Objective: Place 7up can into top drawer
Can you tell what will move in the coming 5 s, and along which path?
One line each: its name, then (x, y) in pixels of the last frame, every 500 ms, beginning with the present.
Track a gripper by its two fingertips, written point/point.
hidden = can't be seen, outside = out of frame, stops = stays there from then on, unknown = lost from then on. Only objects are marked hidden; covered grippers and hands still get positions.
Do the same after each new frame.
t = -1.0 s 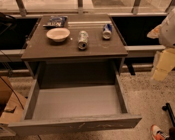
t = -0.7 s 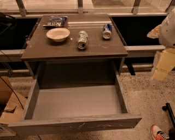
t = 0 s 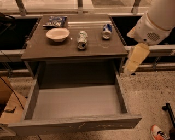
robot gripper with yellow fingers: (127, 74)/(125, 66) (111, 63)/(111, 56) (102, 59)/(103, 52) (96, 59)/(97, 51) (89, 57)/(91, 49) (83, 56)/(84, 46) (78, 54)/(80, 45) (76, 51)/(78, 41) (76, 50)/(78, 40) (73, 49)/(76, 40) (70, 49)/(74, 39)

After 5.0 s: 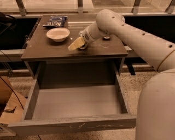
silver and green 7up can: (83, 40) (80, 39) (78, 37) (78, 35) (81, 33) (82, 43) (83, 53) (79, 68) (78, 80) (77, 85) (78, 90)
robot gripper with yellow fingers: (70, 49)/(74, 39) (71, 48)/(76, 38) (73, 45)/(77, 37) (78, 43)/(81, 35) (81, 43)/(85, 34) (84, 53)/(86, 42) (87, 62)/(88, 50) (84, 76)/(85, 65) (81, 88)/(82, 78) (79, 93)/(81, 83) (78, 97)/(82, 88)

